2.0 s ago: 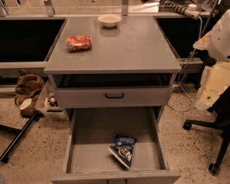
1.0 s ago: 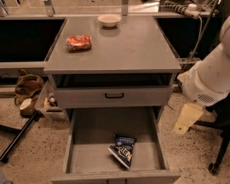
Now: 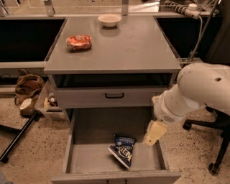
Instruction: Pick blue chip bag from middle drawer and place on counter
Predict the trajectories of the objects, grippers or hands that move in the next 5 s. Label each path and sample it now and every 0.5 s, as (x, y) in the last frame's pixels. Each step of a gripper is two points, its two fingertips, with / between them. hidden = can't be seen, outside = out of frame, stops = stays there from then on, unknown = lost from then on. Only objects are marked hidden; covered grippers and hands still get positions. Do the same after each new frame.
blue chip bag: (123, 150) (123, 150) (123, 150) (123, 150) (123, 150) (123, 150) (123, 150) (123, 150) (123, 152) (122, 151) (121, 143)
robot gripper: (147, 144)/(152, 99) (132, 146)/(140, 105) (124, 152)/(133, 114) (122, 153)/(132, 116) (117, 156)/(126, 121) (116, 161)/(125, 128) (118, 165)/(126, 133) (116, 165)/(124, 135) (115, 162)/(122, 138) (113, 155)/(119, 137) (113, 144)/(118, 130)

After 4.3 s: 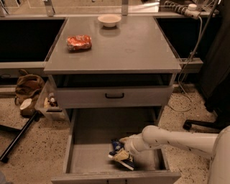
blue chip bag: (122, 153) (122, 145) (121, 137) (120, 128) (120, 124) (121, 116) (119, 100) (115, 75) (111, 54) (97, 49) (83, 44)
robot gripper: (114, 158)/(120, 140) (113, 148)/(118, 132) (113, 138)/(117, 124) (112, 127)/(115, 115) (111, 123)/(114, 112) (112, 114)/(115, 103) (112, 98)/(112, 86) (108, 71)/(107, 60) (105, 48)/(103, 36) (89, 43)/(88, 33) (74, 38)/(74, 29)

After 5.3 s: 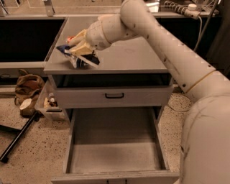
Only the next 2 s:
robot gripper: (70, 51)/(69, 43) (71, 55)/(70, 48) (71, 57)/(71, 49) (73, 62)/(73, 45) (79, 74)/(77, 34)

